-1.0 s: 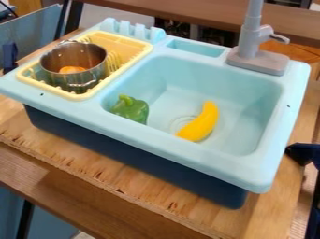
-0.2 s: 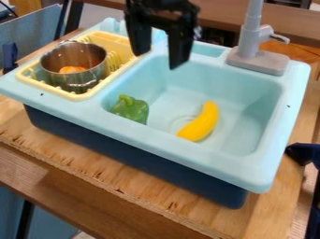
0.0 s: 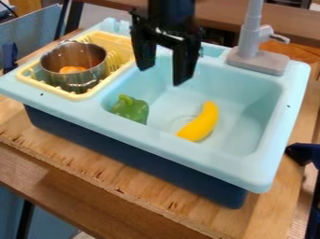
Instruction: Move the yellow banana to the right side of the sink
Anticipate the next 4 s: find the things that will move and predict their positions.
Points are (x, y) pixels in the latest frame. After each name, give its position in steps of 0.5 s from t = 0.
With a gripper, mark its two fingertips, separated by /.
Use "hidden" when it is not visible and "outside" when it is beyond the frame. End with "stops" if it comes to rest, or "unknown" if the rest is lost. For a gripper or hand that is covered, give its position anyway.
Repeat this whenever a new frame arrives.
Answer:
yellow toy banana: (202, 124) (202, 124) (202, 124) (200, 124) (201, 123) (206, 120) (211, 123) (216, 129) (221, 135)
black robot gripper: (146, 68)/(182, 83) (158, 96)/(193, 110) (171, 109)/(206, 122) (182, 120)/(211, 132) (192, 125)/(216, 136) (199, 122)/(221, 132) (206, 124)/(228, 135) (211, 129)/(234, 139) (215, 134)/(239, 144)

